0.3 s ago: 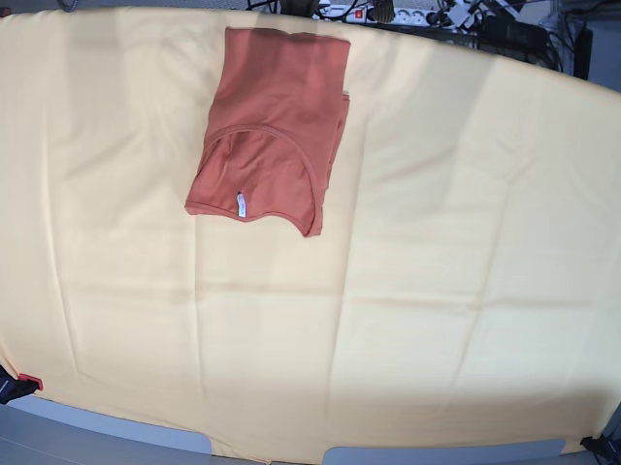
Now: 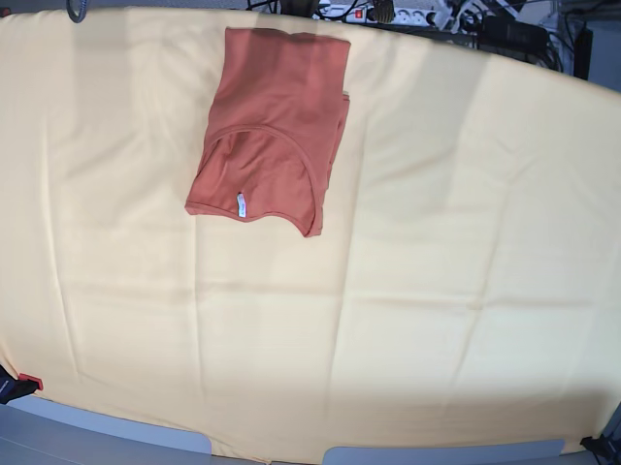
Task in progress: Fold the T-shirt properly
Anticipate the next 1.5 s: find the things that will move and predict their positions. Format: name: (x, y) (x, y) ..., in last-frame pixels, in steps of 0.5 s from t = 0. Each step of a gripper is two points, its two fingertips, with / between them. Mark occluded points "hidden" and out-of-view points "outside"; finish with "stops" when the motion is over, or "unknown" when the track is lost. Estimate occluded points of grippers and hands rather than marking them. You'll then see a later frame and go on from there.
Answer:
robot's left gripper: outside (392, 3)/(392, 3) outside outside

